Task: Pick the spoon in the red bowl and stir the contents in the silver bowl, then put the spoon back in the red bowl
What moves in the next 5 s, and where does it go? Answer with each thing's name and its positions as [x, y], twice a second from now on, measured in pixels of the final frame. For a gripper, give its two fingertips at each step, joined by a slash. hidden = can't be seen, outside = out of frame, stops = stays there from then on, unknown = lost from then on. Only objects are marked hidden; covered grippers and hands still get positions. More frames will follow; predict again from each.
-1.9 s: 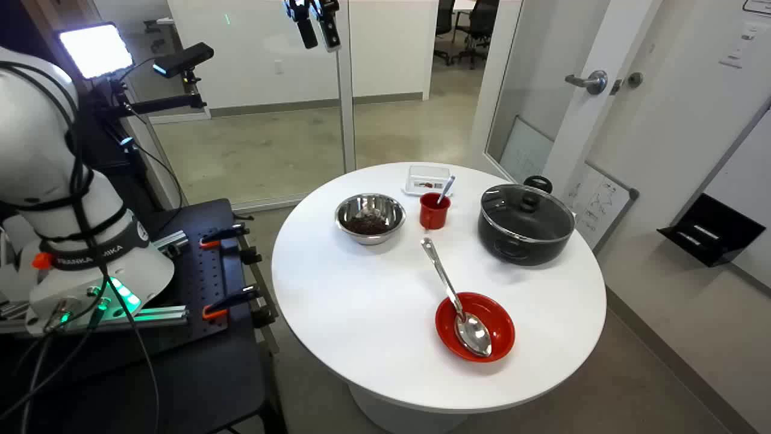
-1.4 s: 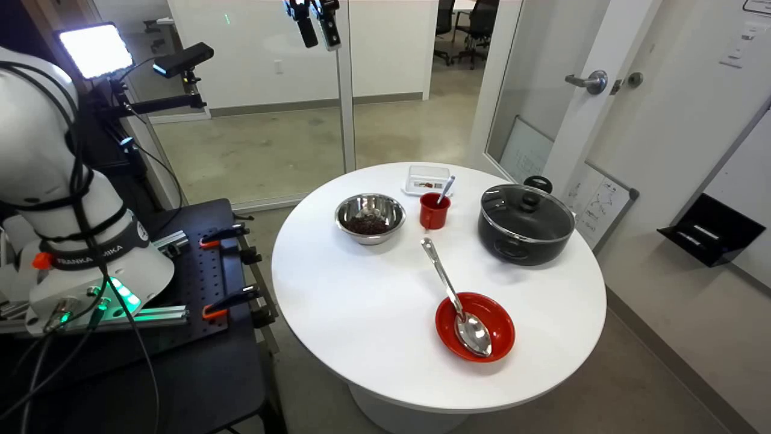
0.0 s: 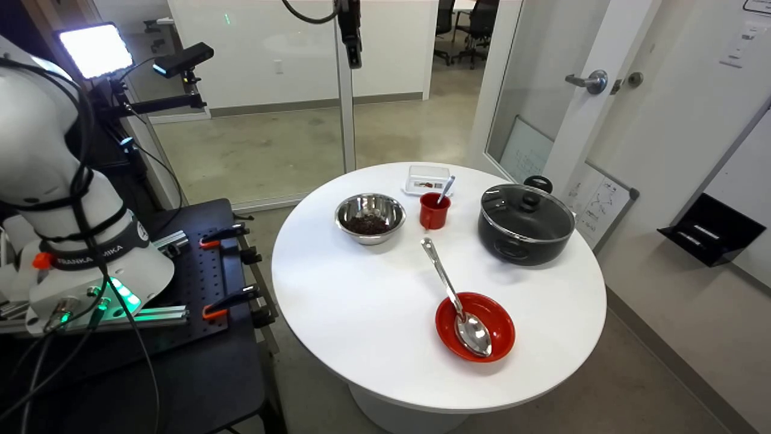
gripper: [358, 67]/[358, 53] [371, 110]/[387, 99] [363, 139]/[379, 140] [390, 148]/[392, 158] [407, 159]/[405, 170] [407, 163]/[404, 174] [424, 194]/[415, 205] [443, 205]/[425, 214] [437, 210]/[421, 222] [433, 223]/[419, 233] [440, 229]/[426, 239]

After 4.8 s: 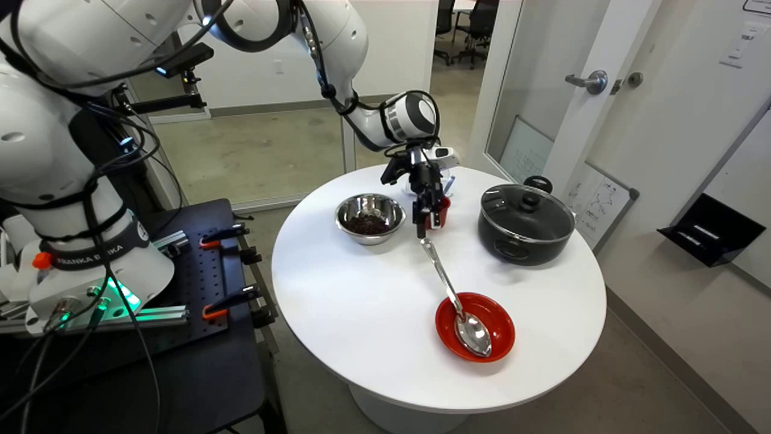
large metal spoon: [458, 303] [458, 303] [458, 303] [458, 303] [458, 303] [458, 303] [458, 299] [460, 293] [461, 287] [464, 259] [464, 226]
gripper: [437, 228]/[424, 238] [442, 233]/[429, 242] [441, 240]/[429, 249] [440, 242]/[428, 251] [441, 248]/[429, 257] [441, 254]/[433, 260] [437, 258]/[437, 259] [437, 259]/[436, 259] [440, 248]/[439, 248] [444, 219]/[444, 220] [443, 188]/[443, 188]

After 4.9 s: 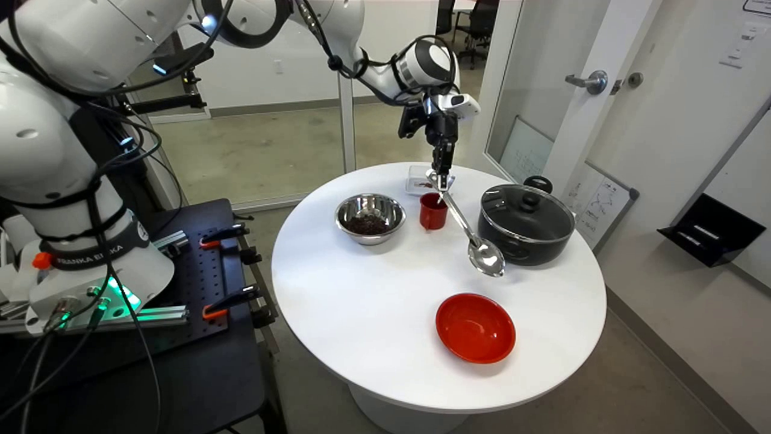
large metal spoon: [466, 228] [450, 213] [433, 199] [419, 187] [408, 177] [389, 169] [382, 170] [376, 171] [364, 171] [353, 171] [359, 177]
gripper: [445, 191]/[444, 191] [441, 173]/[441, 173] [423, 166]/[423, 165] [413, 156]/[413, 155] [405, 148]/[404, 148] [388, 144]/[387, 143] [383, 145]/[383, 144] [377, 146]/[376, 145] [355, 140]/[355, 139] [355, 145]/[354, 144] [366, 154]/[365, 153]

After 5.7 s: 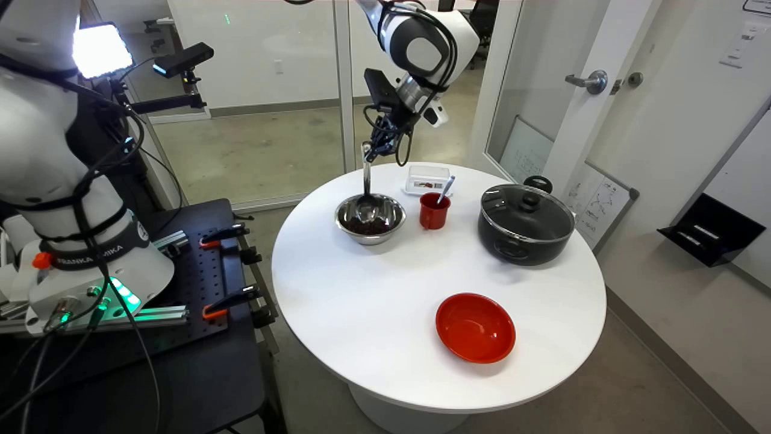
large metal spoon: [367, 188] [367, 189] [364, 192] [363, 193] [364, 195] [365, 194] [364, 194] [367, 202] [369, 206] [357, 200] [348, 204]
silver bowl with dark contents: [370, 218] [370, 218] [370, 218] [369, 220] [369, 221] [369, 221] [369, 221] [367, 227] [366, 230] [365, 230] [356, 231]
gripper: [367, 163]/[367, 162] [367, 164]/[367, 163] [364, 169]/[364, 168] [365, 173]/[364, 173] [364, 172]/[364, 172] [365, 169]/[365, 169] [364, 171]/[364, 170] [365, 179]/[365, 179] [369, 179]/[368, 178] [367, 175]/[366, 175] [348, 181]/[348, 180]

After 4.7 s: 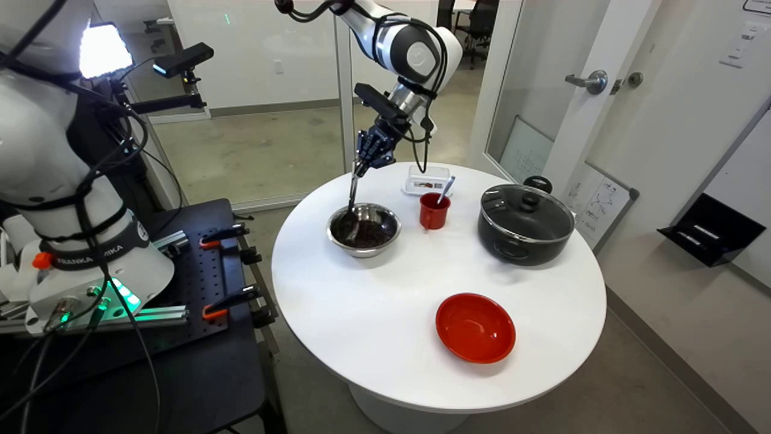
large metal spoon: [352, 197] [345, 210] [357, 209] [353, 203] [351, 206] [363, 205] [352, 204] [349, 208] [360, 212] [360, 207] [356, 206]
silver bowl with dark contents: [364, 230] [351, 232] stops

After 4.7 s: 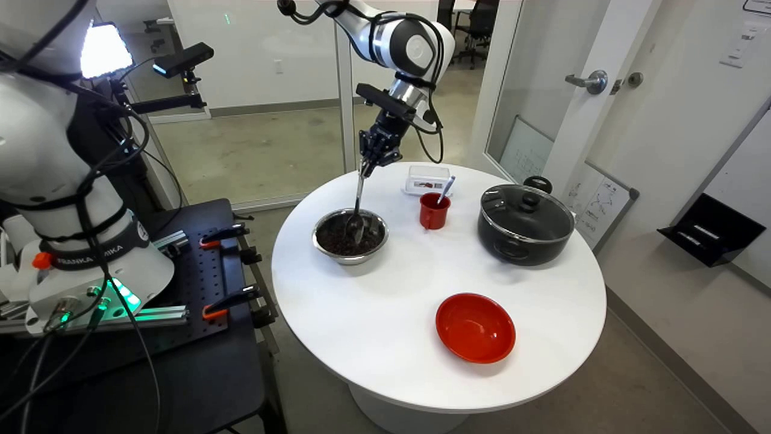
large metal spoon: [358, 205] [354, 207] [356, 187] [359, 165] [366, 155] [386, 178] [407, 200] [415, 210] [428, 226] [442, 246] [449, 261]
gripper: [364, 179]/[363, 178] [360, 182]/[360, 181] [367, 179]/[366, 179] [366, 156]/[365, 155] [361, 101]/[360, 101] [393, 131]/[393, 131] [397, 161]/[397, 161] [397, 157]/[397, 158] [418, 183]/[418, 183] [433, 204]/[432, 204] [438, 219]/[437, 219]

